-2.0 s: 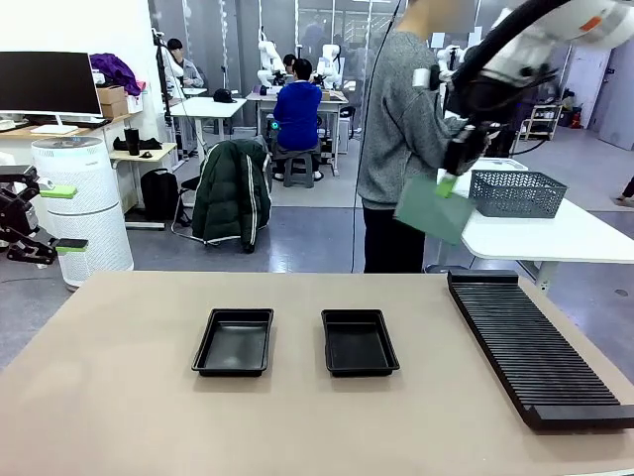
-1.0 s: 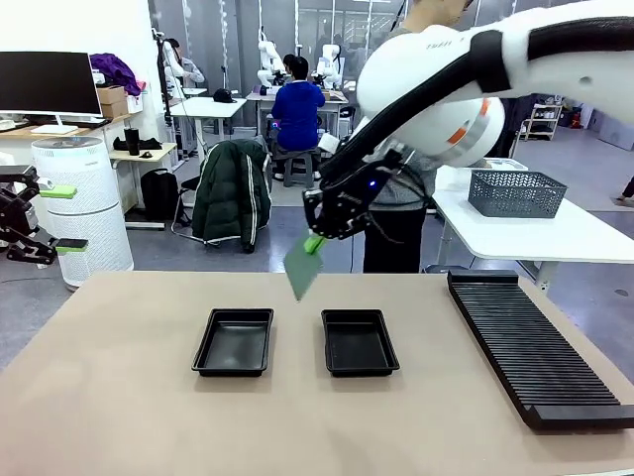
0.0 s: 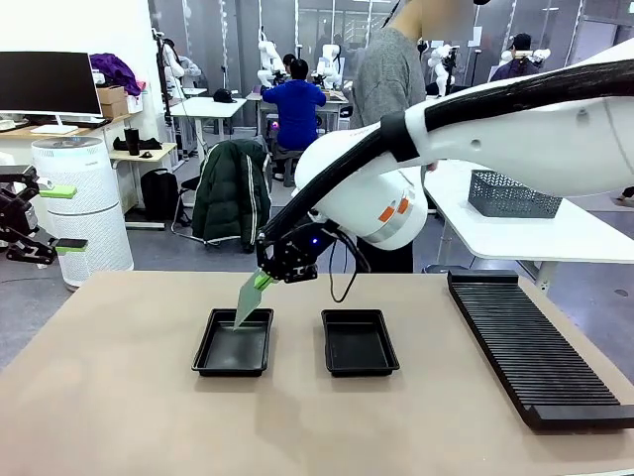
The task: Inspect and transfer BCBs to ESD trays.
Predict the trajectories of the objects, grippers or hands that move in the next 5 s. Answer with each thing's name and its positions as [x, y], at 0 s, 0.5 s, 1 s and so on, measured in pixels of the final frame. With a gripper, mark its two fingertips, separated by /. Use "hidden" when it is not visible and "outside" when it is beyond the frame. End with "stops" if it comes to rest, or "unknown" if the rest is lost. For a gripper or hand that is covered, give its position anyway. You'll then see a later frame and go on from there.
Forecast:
green circuit board: [249, 297] [230, 312] [227, 323] [225, 331] [225, 336] [225, 338] [226, 338] [228, 340] [235, 341] [238, 345] [239, 347]
robot's right gripper: [258, 286]/[257, 285] [242, 299]/[241, 298] [236, 312]/[235, 311] [238, 319]/[237, 319] [238, 324]/[238, 323] [240, 326]/[239, 326] [239, 327]/[238, 326] [241, 328]/[237, 324] [250, 332]/[233, 319] [261, 328]/[231, 309] [263, 317]/[225, 297]

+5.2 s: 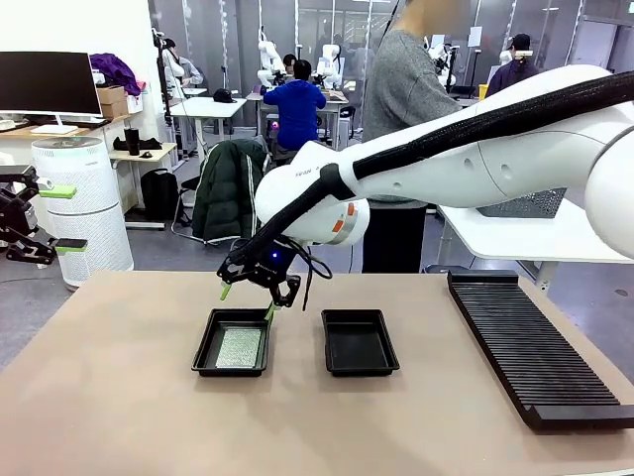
robot's left gripper: [74, 196]/[85, 244] [74, 196]/[85, 244] [74, 196]/[85, 244] [74, 196]/[85, 244] [76, 197]/[86, 245] [122, 204]/[111, 247] [172, 234]/[141, 264] [198, 273]/[157, 290] [211, 297]/[168, 306] [217, 308]/[173, 311] [221, 315]/[178, 315]
robot's right gripper: [265, 314]/[225, 296] [267, 311]/[226, 293] [267, 312]/[226, 295] [267, 312]/[226, 295] [267, 312]/[226, 294] [279, 309]/[238, 287] [299, 317]/[260, 292] [311, 322]/[276, 295] stops

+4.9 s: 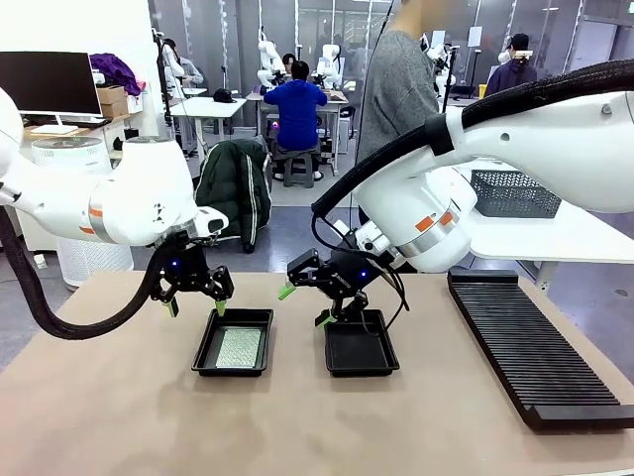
robot's left gripper: [221, 314]/[178, 314] [224, 324]/[182, 321] [228, 334]/[186, 331] [225, 337]/[190, 334] [220, 333]/[198, 331] [208, 327]/[200, 327] [212, 323]/[202, 322] [216, 323]/[199, 322] [216, 322]/[197, 321] [215, 330]/[195, 328] [216, 334]/[196, 333]

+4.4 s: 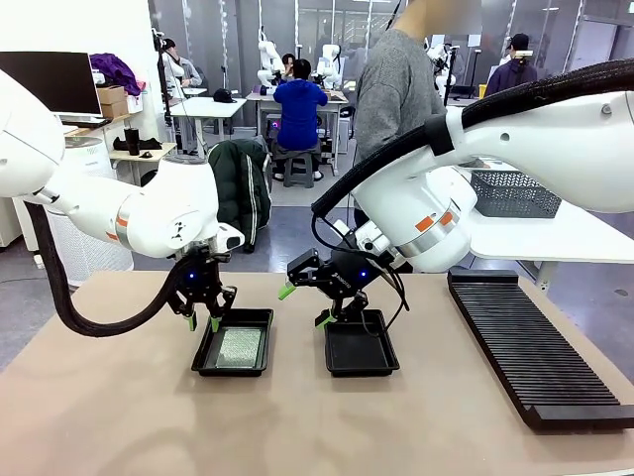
green circuit board: [239, 347] [235, 346] [232, 345] [228, 344] [225, 345] [225, 345] [224, 344] [222, 342] [221, 341] [222, 346] [223, 349]
black plastic tray: [234, 343] [231, 342] [227, 341] [224, 340] [222, 341] [222, 341] [221, 340] [220, 337] [219, 337] [222, 341] [223, 343]
robot's left gripper: [215, 329]/[195, 327] [216, 332]/[196, 331] [212, 339]/[197, 338] [204, 343]/[202, 343] [204, 345]/[204, 345] [204, 345]/[204, 345] [204, 345]/[204, 345] [201, 339]/[201, 339] [199, 338]/[199, 338] [205, 342]/[199, 341] [206, 339]/[198, 338]

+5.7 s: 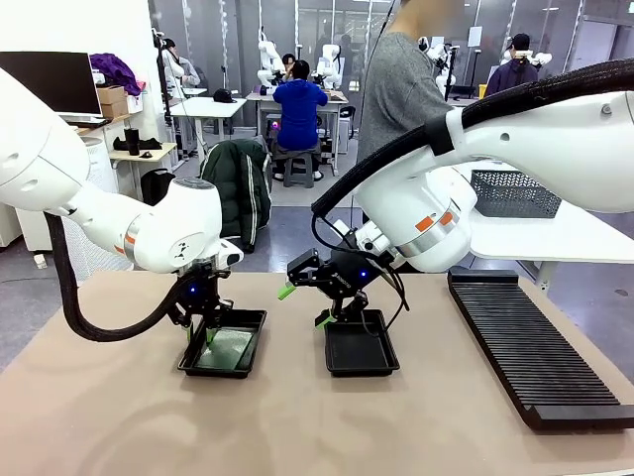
green circuit board: [225, 349] [224, 349] [223, 349] [220, 350] [219, 350] [212, 349] [185, 349] [145, 351] [115, 353] [100, 353] [100, 355]
black plastic tray: [223, 343] [222, 343] [221, 343] [218, 344] [217, 344] [211, 343] [181, 342] [137, 343] [105, 345] [90, 347] [90, 348]
robot's left gripper: [208, 339]/[191, 337] [206, 338]/[189, 336] [201, 339]/[191, 338] [197, 338]/[195, 338] [197, 338]/[196, 338] [195, 337]/[193, 337] [163, 335]/[162, 335] [118, 335]/[117, 335] [78, 338]/[76, 338] [68, 339]/[66, 339] [75, 339]/[60, 339]

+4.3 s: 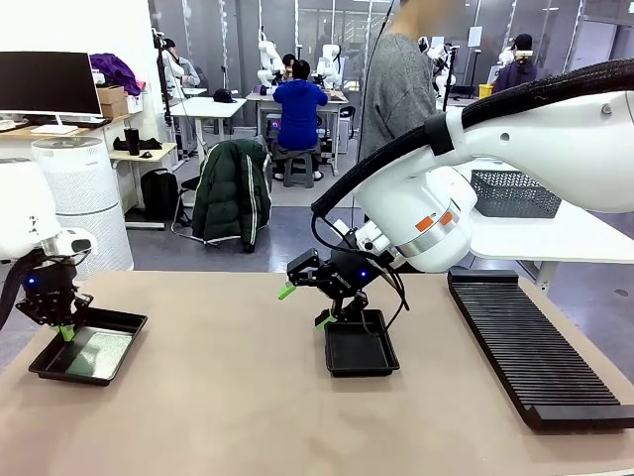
robot's left gripper: [68, 339]/[66, 339] [68, 340]/[67, 340] [83, 337]/[51, 336] [84, 330]/[46, 330] [74, 308]/[25, 306] [61, 285]/[7, 283] stops

